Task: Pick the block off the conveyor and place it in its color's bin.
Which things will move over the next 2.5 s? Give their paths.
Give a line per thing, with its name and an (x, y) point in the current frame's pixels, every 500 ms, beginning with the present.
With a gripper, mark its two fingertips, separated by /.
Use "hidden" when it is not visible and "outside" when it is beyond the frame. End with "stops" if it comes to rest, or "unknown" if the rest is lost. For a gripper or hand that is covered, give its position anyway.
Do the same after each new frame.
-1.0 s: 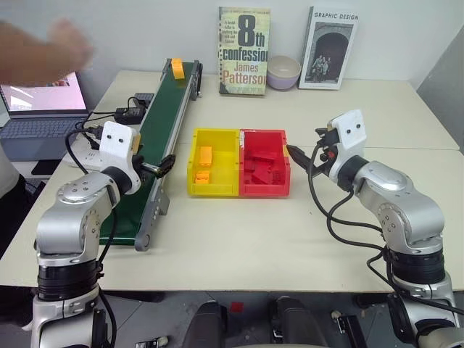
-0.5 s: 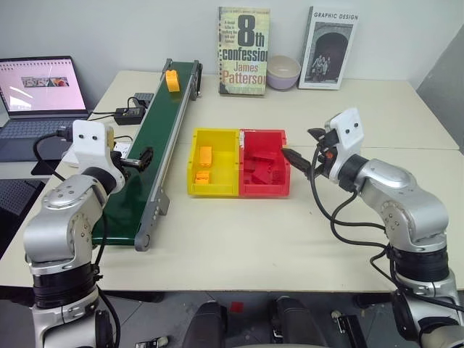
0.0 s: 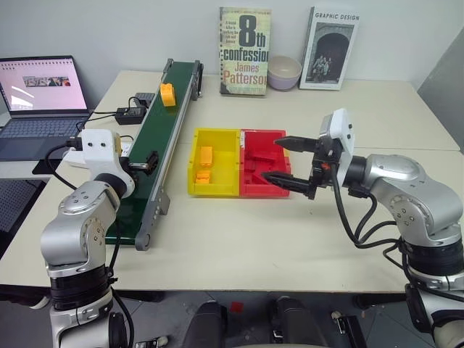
yellow-orange toy block: (167, 95) (161, 111) (153, 130) (144, 150) (143, 144) (146, 132)
left gripper: (120, 149)/(155, 152) (127, 148)/(162, 151) (128, 149)/(162, 152) (130, 150)/(165, 153) (136, 140)/(161, 144) (142, 126)/(165, 132)

